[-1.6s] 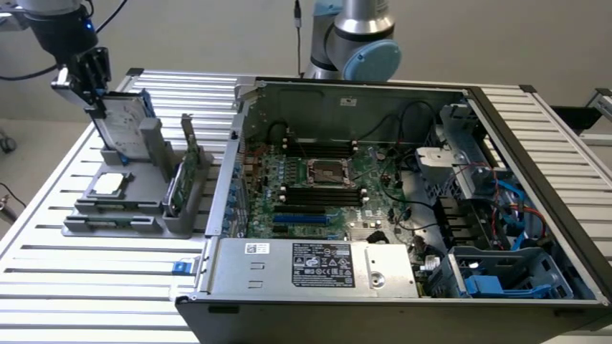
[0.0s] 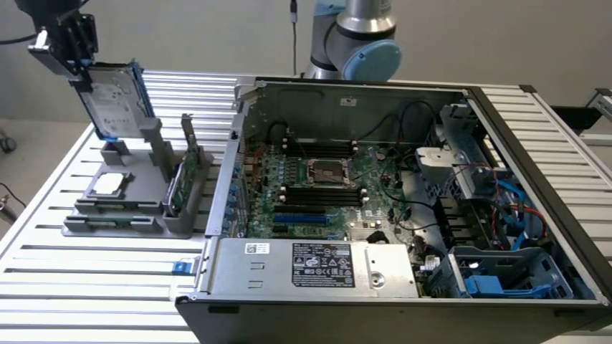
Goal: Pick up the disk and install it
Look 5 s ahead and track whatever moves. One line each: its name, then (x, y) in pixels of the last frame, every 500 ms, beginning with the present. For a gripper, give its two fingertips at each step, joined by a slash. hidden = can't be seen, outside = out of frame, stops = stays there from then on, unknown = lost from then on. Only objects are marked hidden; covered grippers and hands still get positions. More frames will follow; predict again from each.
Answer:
hard disk in blue caddy: (115, 102) (115, 91) (115, 80) (115, 69) (119, 58) (129, 49) (139, 41) (152, 34) (165, 28) (179, 24) (194, 22)
gripper: (95, 87)/(90, 95) (90, 76)/(84, 84) (85, 63)/(79, 71) (86, 51)/(80, 59) (94, 41)/(88, 48) (104, 30)/(98, 37) (114, 20)/(109, 27) (126, 12)/(121, 19) (139, 6)/(134, 13) (154, 2)/(149, 9) (170, 0)/(166, 7)

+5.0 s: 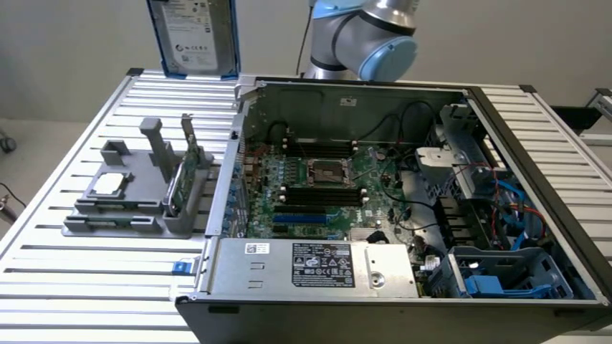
hard disk in blue caddy: (194, 22) (210, 21) (226, 21) (243, 22) (260, 23) (278, 25) (295, 26) (313, 29) (329, 32) (342, 37) (352, 45)
gripper: (170, 0)/(166, 7) outside/(183, 6) (203, 1)/(200, 7) (221, 2)/(219, 9) (238, 3)/(237, 10) (256, 5)/(255, 12) (274, 6)/(273, 13) (291, 8)/(292, 16) (308, 12)/(309, 19) (321, 16)/(323, 24) (327, 23)/(329, 32)

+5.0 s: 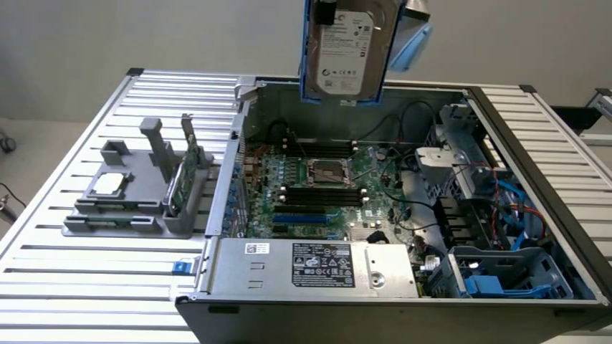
hard disk in blue caddy: (352, 45) (361, 53) (372, 60) (385, 67) (398, 74) (411, 80) (424, 88) (437, 95) (453, 101) (471, 108) (489, 117)
gripper: (327, 23)/(329, 32) (335, 32)/(337, 41) (344, 40)/(347, 49) (356, 47)/(360, 57) (370, 54)/(375, 64) (383, 61)/(388, 72) (394, 69)/(400, 80) (406, 77)/(412, 89) (422, 83)/(428, 95) (440, 89)/(448, 102) (458, 98)/(467, 112)

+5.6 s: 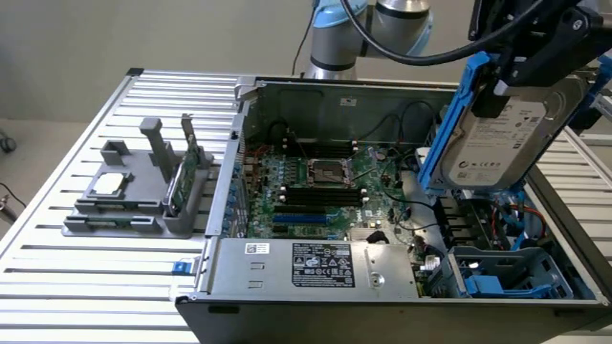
hard disk in blue caddy: (509, 129) (523, 140) (536, 152) (550, 163) (563, 175) (568, 188) (568, 197) (562, 203) (557, 209) (551, 215) (548, 218)
gripper: (475, 111)/(485, 126) (488, 122)/(500, 138) (504, 132)/(517, 150) (523, 142)/(537, 160) (542, 152)/(558, 171) (550, 168)/(567, 188) (545, 175)/(561, 196) (539, 182)/(554, 203) (533, 188)/(547, 209) (528, 191)/(542, 212) (528, 193)/(542, 213)

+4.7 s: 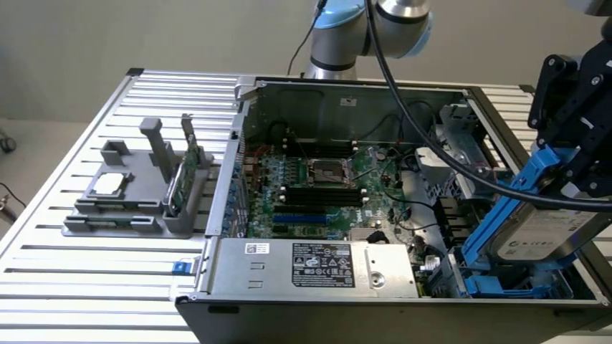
hard disk in blue caddy: (549, 217) (548, 218) (547, 219) (546, 220) (545, 221) (543, 222) (541, 223) (539, 224) (537, 226) stops
gripper: (528, 193)/(542, 213) (528, 193)/(542, 213) (528, 193)/(542, 213) (527, 194)/(540, 214) (525, 195)/(538, 215) (523, 195)/(536, 215) (520, 196)/(533, 216) (519, 198)/(531, 217) (517, 199)/(530, 218) (515, 201)/(528, 220) (513, 203)/(525, 222)

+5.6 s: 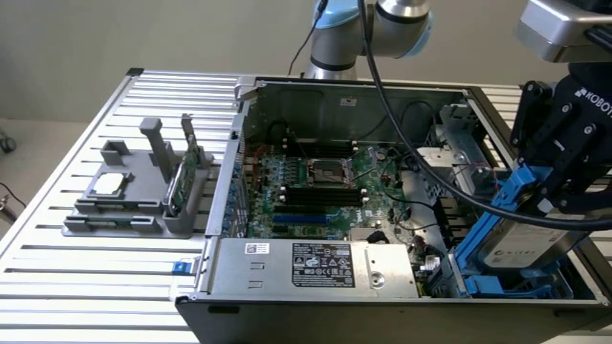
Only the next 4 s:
hard disk in blue caddy: (531, 230) (528, 233) (525, 236) (523, 240) (520, 243) (516, 246) (513, 250) (509, 254) (505, 258)
gripper: (511, 205)/(523, 224) (509, 207)/(520, 226) (506, 211)/(516, 230) (501, 215)/(512, 234) (498, 219)/(508, 237) (494, 223)/(504, 241) (490, 227)/(500, 245) (486, 231)/(495, 249) (483, 235)/(491, 253)

